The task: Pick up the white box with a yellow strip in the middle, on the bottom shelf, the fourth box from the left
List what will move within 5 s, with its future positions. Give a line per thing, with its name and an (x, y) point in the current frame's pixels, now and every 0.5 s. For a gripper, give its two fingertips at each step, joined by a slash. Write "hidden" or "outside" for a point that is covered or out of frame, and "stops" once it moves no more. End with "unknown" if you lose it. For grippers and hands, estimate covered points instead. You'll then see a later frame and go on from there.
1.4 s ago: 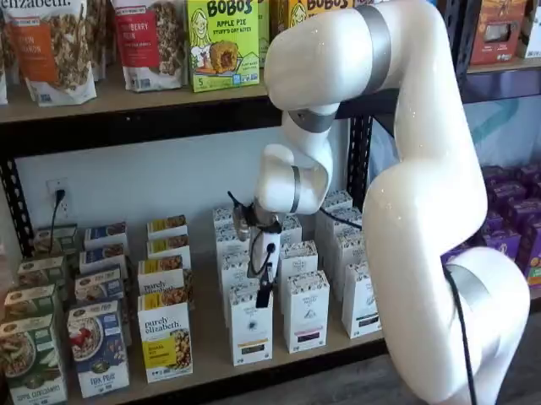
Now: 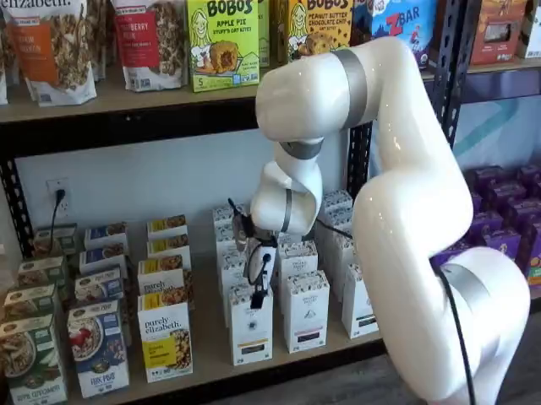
white box with yellow strip: (251, 323) (251, 323) (251, 323) (251, 323) (251, 323) (251, 323) (251, 323) (249, 324) (248, 324) (249, 331) (252, 337)
gripper: (256, 305)/(249, 278) (255, 306)/(249, 279) (256, 307)/(249, 281) (256, 312)/(249, 286) (255, 315)/(249, 290) (257, 314)/(251, 294) (257, 315)/(251, 295) (257, 314)/(253, 299) (254, 313)/(250, 299) (256, 318)/(252, 304) (259, 324)/(254, 310)

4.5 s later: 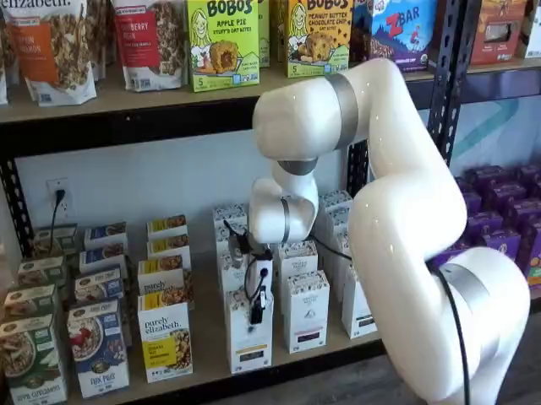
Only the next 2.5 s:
white box with yellow strip: (249, 331) (252, 337) (258, 346) (262, 349) (265, 345) (268, 340)
gripper: (256, 318)/(252, 304) (259, 324)/(254, 310) (265, 334)/(260, 319) (271, 338)/(266, 322) (276, 335)/(270, 319) (278, 324)/(272, 307)

